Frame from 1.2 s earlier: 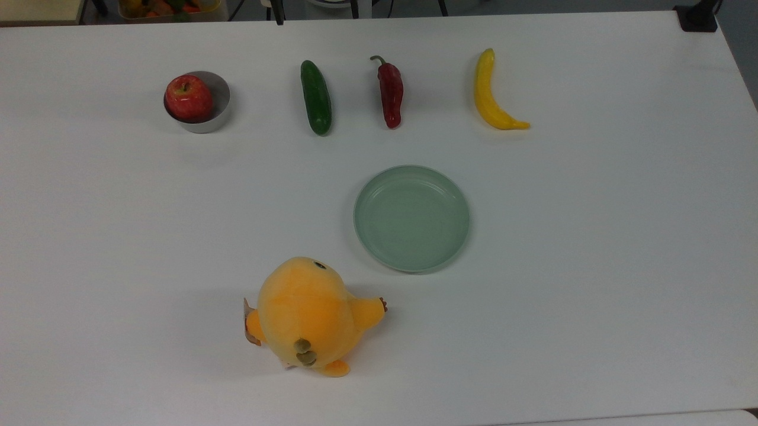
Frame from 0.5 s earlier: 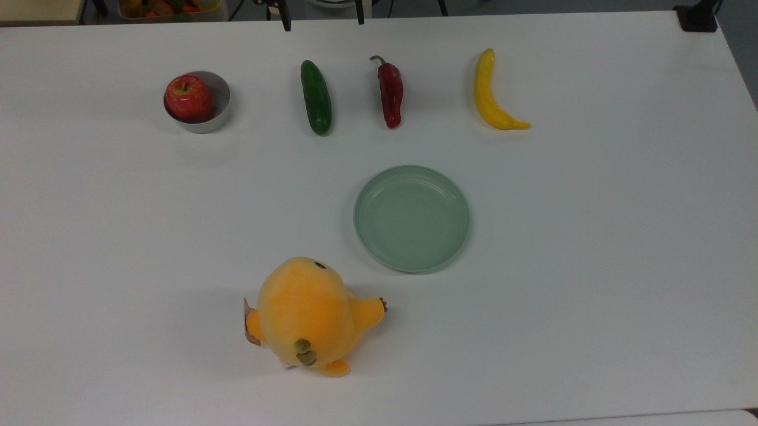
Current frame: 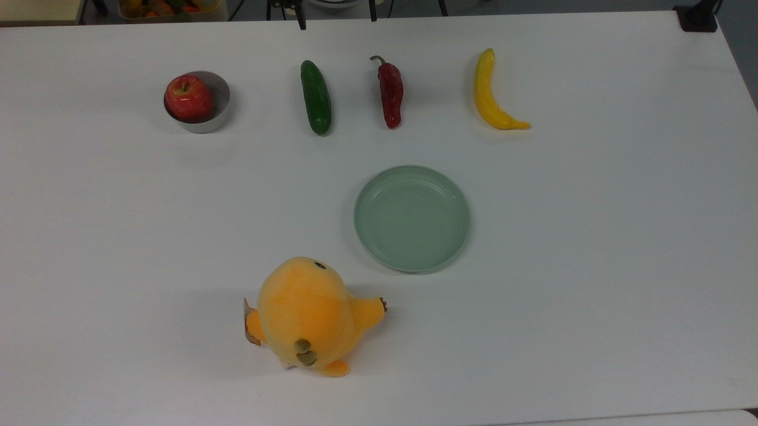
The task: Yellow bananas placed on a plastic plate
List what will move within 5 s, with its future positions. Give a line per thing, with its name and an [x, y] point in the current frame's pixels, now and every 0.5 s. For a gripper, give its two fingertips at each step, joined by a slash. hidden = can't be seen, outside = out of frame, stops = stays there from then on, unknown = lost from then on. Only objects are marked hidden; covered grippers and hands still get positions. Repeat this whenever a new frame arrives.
yellow banana: [490, 98] [490, 98] [490, 98] [490, 98] [490, 98] [490, 99] [488, 99] [491, 96] [482, 109] [434, 145] [388, 193]
gripper: [306, 24]/[370, 17] [337, 17]/[396, 6] [370, 24]/[423, 10] [412, 36]/[457, 20] [450, 69]/[494, 57] [461, 88]/[504, 78] [471, 92]/[485, 89] [473, 92]/[486, 89] [470, 96]/[485, 93] [408, 123]/[425, 122] [364, 183]/[381, 182]

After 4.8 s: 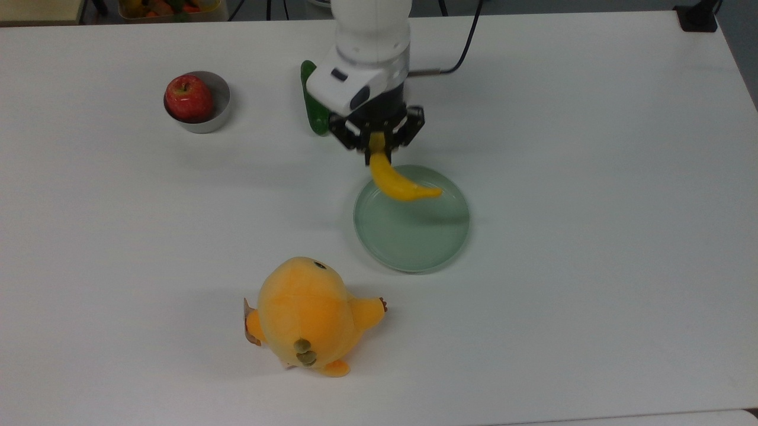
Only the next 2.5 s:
yellow banana: [391, 174] [384, 226] [388, 237] [391, 233] [394, 229] [394, 228]
gripper: [371, 157]/[388, 156] [364, 214]/[380, 213] [368, 225]/[384, 224] [350, 222]/[403, 218] [340, 171]/[399, 168] [304, 42]/[370, 42]

